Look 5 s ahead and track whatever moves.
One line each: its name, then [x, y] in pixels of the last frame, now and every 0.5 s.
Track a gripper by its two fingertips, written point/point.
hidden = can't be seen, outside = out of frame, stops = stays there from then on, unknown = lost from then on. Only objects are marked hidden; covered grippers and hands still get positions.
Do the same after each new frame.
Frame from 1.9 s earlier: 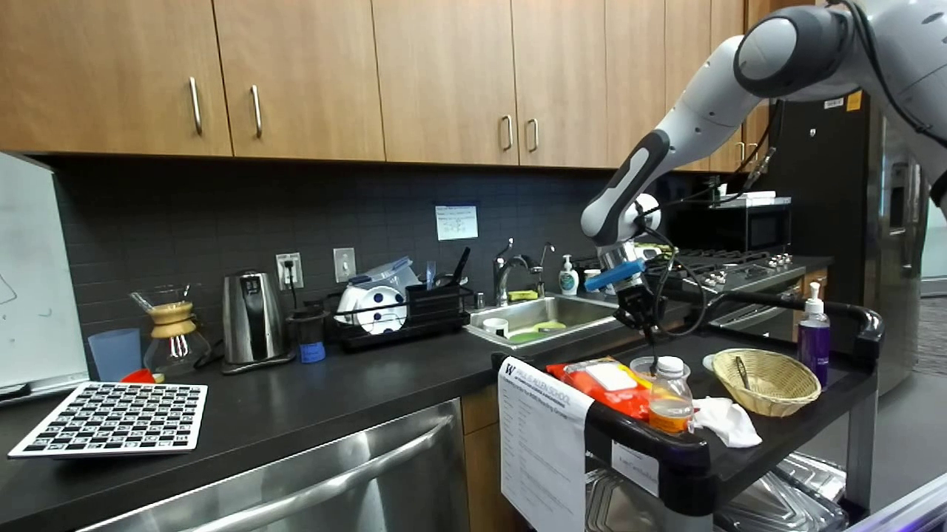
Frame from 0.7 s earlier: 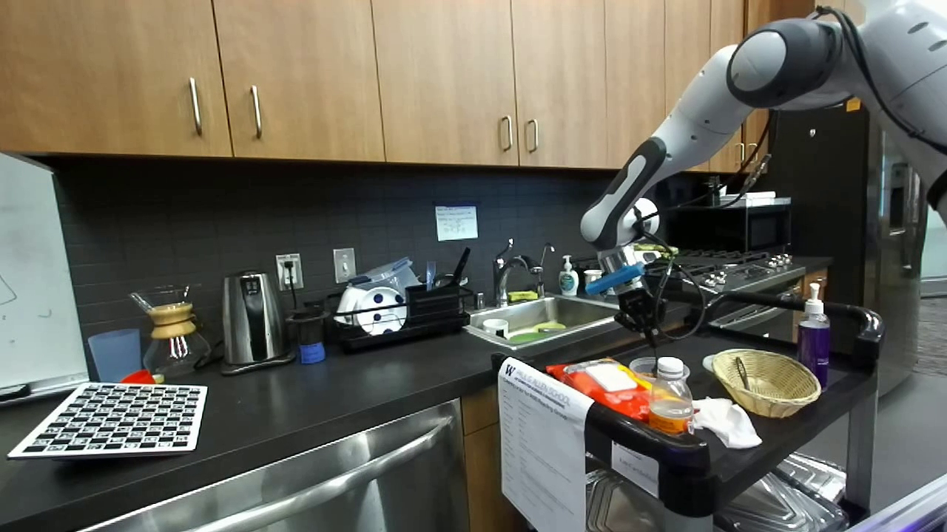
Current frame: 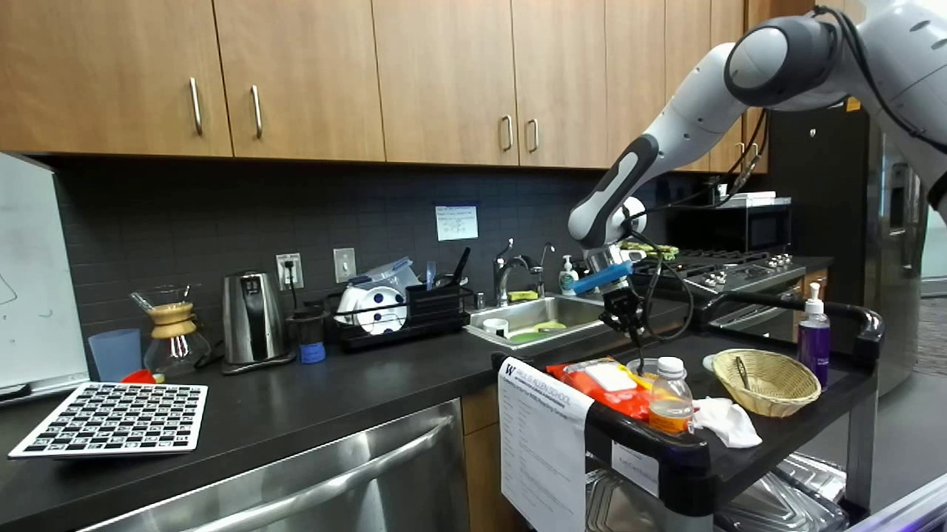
black utensil: [638, 352] [649, 350] [650, 352] [644, 353] [644, 354] [646, 354] [642, 354] [640, 354] [642, 355] [649, 357] [657, 351]
gripper: [641, 345]/[640, 346] [652, 342]/[649, 343] [660, 345]/[658, 346] [645, 349]/[643, 349] [648, 347]/[646, 347] [650, 348]/[648, 349] [644, 348]/[642, 349] [642, 346]/[640, 346] [644, 352]/[642, 353] [652, 353]/[650, 354] [664, 349]/[662, 350]

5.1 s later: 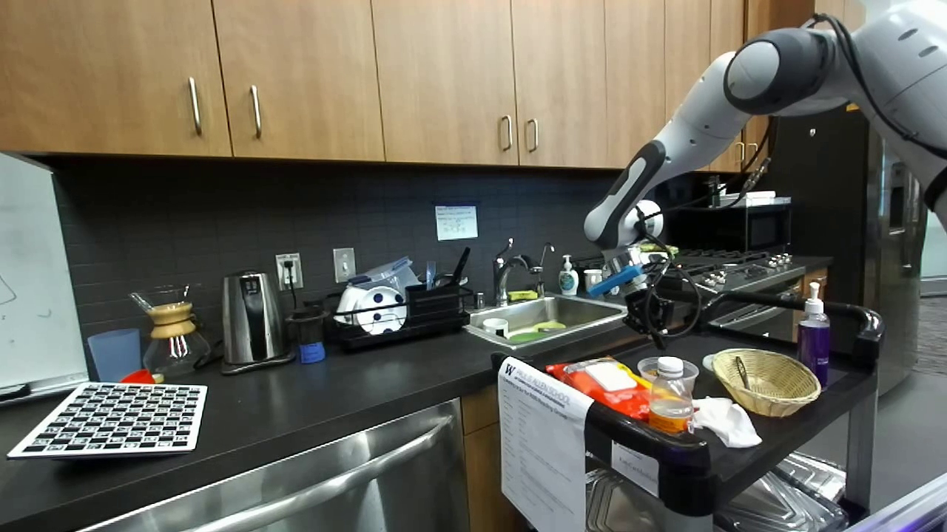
gripper: [665, 348]/[663, 348] [658, 338]/[656, 338] [649, 345]/[647, 346] [662, 350]/[661, 351] [665, 345]/[663, 345] [651, 344]/[649, 344] [658, 347]/[656, 348] [647, 346]/[645, 346] [647, 348]/[645, 348] [650, 346]/[637, 347] [634, 305]/[601, 307]

